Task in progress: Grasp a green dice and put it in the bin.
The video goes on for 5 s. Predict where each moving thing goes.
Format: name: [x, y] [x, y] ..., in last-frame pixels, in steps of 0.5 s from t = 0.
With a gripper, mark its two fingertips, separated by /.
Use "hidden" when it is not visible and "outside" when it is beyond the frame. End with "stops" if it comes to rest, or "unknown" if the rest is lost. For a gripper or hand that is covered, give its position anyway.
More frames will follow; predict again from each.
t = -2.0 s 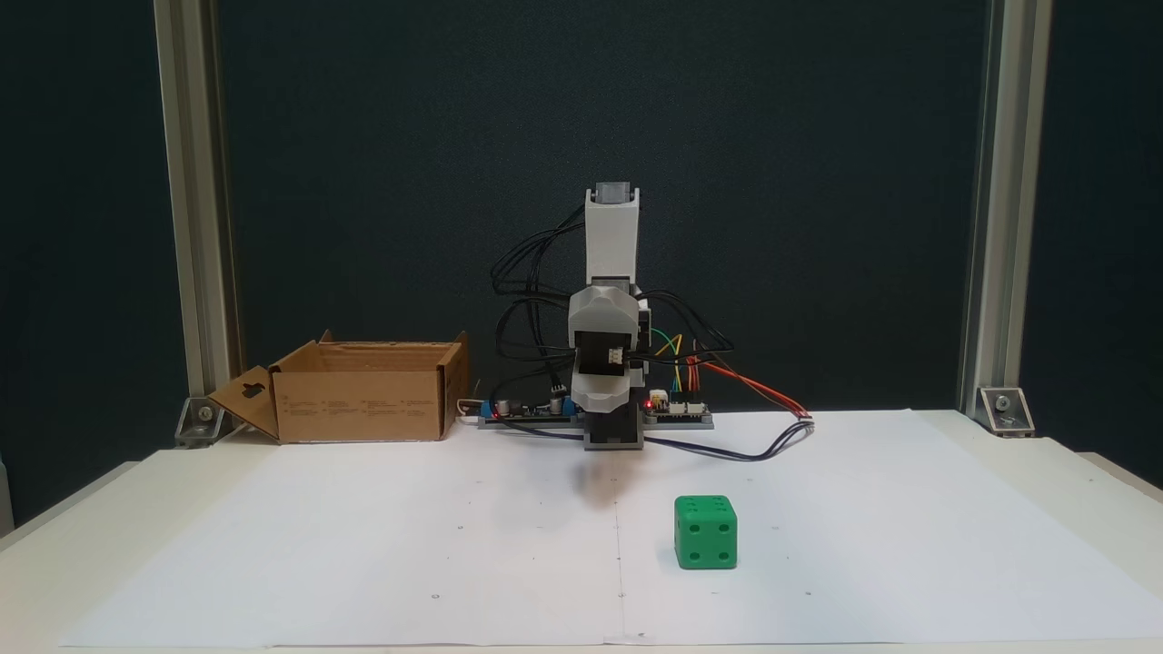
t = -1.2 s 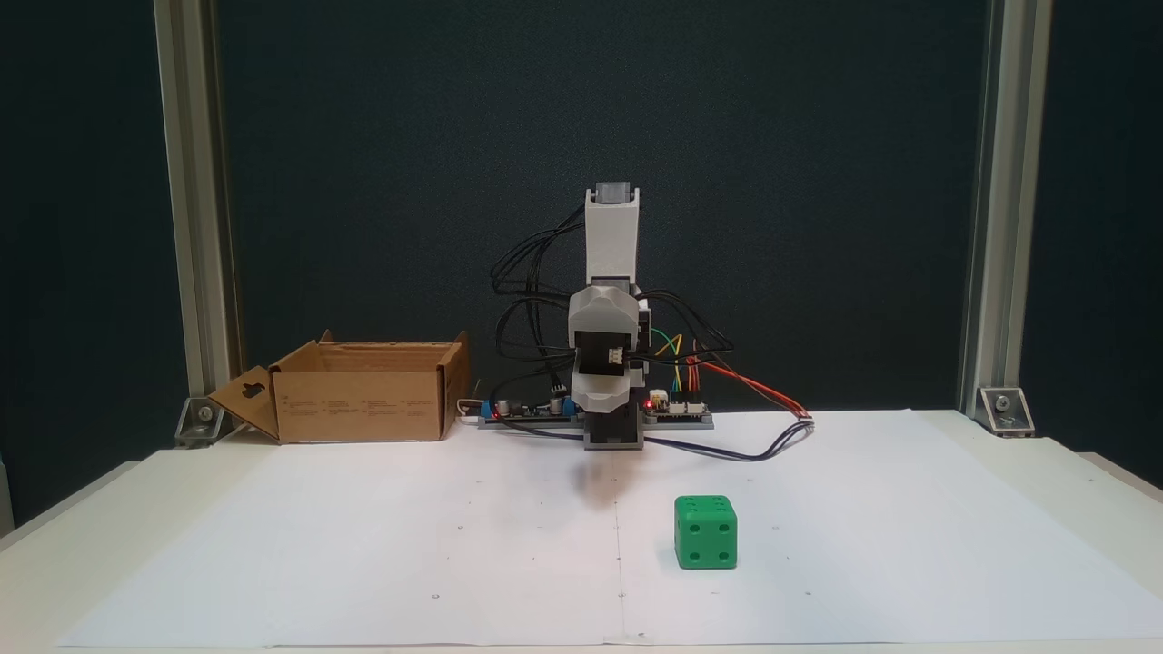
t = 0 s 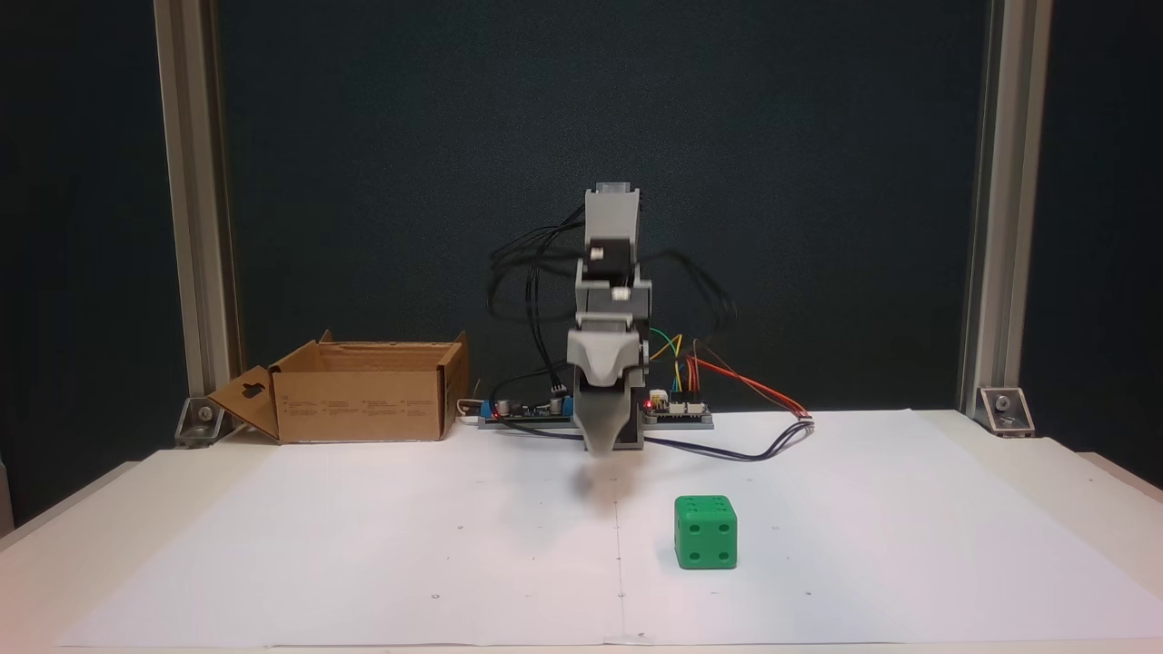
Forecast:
gripper: [609, 373]/[610, 426] [640, 317]/[643, 350] [651, 335]/[652, 350] [653, 364]/[666, 374] [702, 391]/[701, 394] [700, 430]/[699, 422] [704, 470]/[703, 453] [707, 503]/[705, 480] [707, 522]/[706, 495] [722, 535]/[716, 504] [726, 554]/[720, 521]

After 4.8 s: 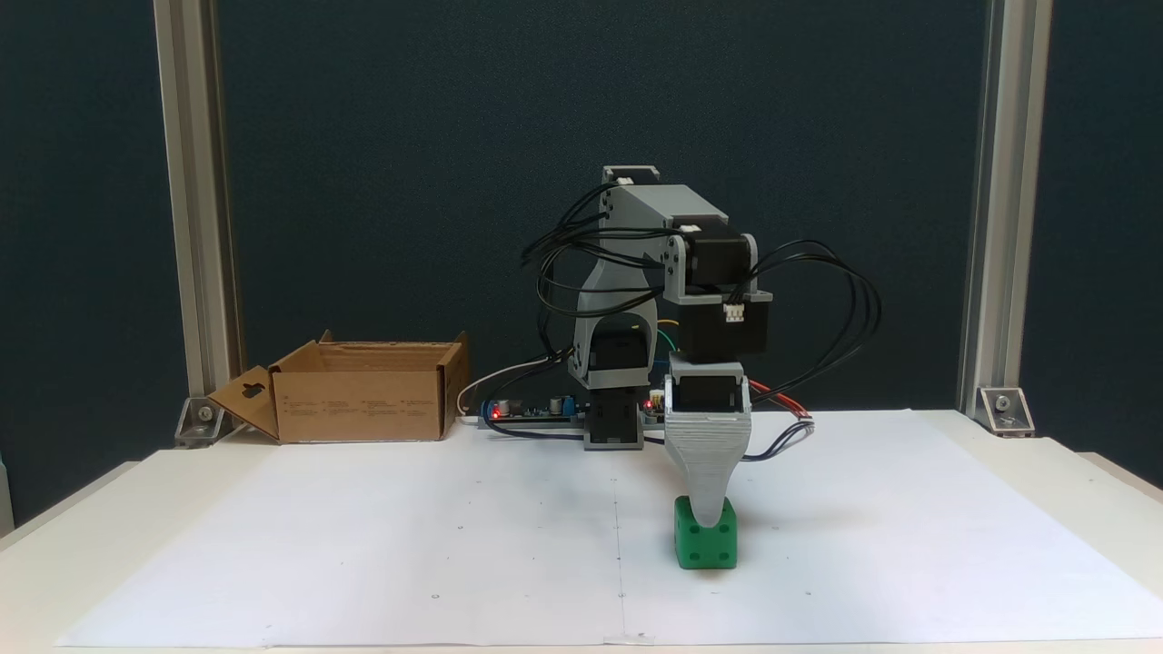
green dice: [705, 532] [705, 532] [705, 532] [705, 532] [705, 531] [694, 513] [617, 428] [452, 342] [384, 299] [381, 360] hidden
gripper: [725, 548]/[719, 516] [724, 572]/[719, 537] [720, 584]/[716, 548] [718, 583]/[715, 556] [720, 591]/[717, 565] [715, 588]/[714, 569] [638, 451]/[649, 456] [390, 339]/[419, 360] [338, 285]/[362, 303] [350, 347]/[377, 358] [287, 283]/[328, 317]

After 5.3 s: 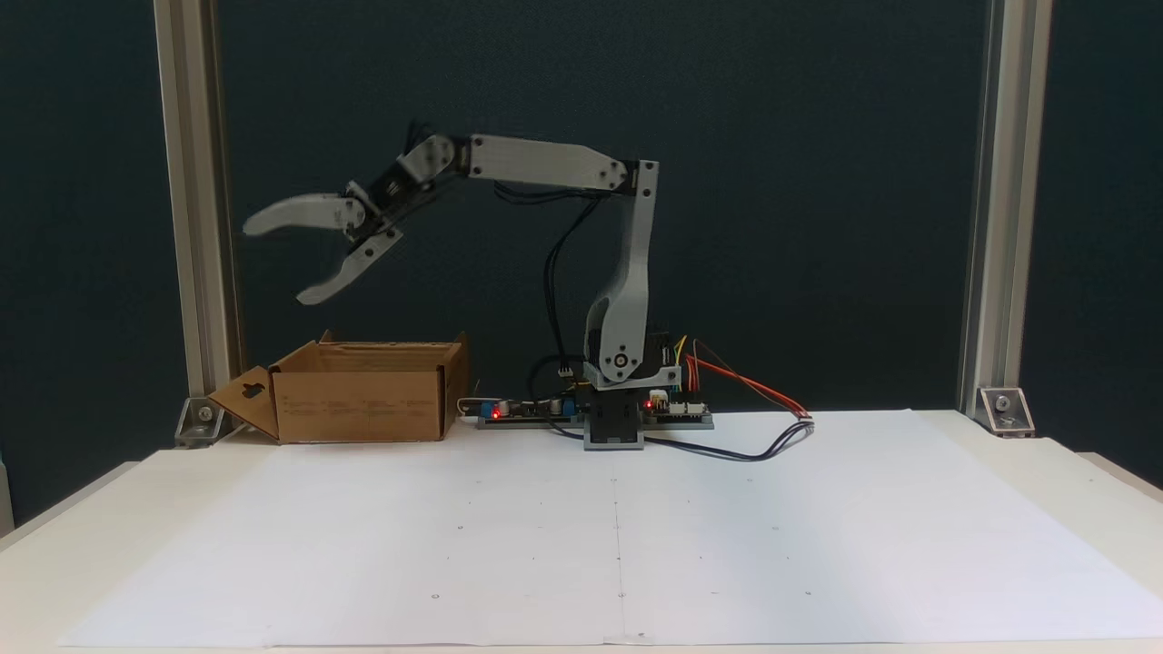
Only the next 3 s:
gripper: [241, 217]/[282, 270] [472, 153]/[488, 239] [633, 297]/[627, 366] [612, 310]/[609, 385] [598, 256]/[593, 334] [600, 234]/[595, 309] [599, 254]/[594, 331]

